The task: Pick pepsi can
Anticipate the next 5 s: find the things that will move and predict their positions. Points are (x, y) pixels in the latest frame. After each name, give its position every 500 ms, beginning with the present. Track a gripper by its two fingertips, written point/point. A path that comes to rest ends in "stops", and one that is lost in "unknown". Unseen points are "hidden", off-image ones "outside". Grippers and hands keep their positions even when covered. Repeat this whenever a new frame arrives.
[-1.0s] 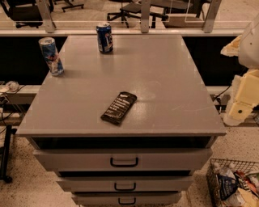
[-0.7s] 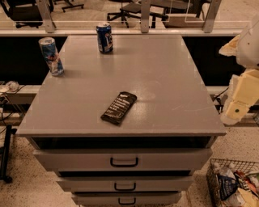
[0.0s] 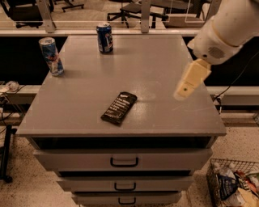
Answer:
blue Pepsi can: (105, 38) (105, 38) (105, 38) (105, 38) (105, 38) (105, 38) (105, 38) (105, 38) (105, 38) (105, 37) (110, 36)
robot gripper with cream fingers: (177, 97)/(189, 45) (150, 77)/(170, 34) (131, 58)/(157, 24) (127, 57)/(154, 25) (120, 53)/(147, 28) (112, 46)/(138, 28) (105, 42)/(129, 27) (97, 42)/(115, 28) (93, 41)/(105, 28) (95, 40)/(103, 32) (101, 38)/(107, 32)

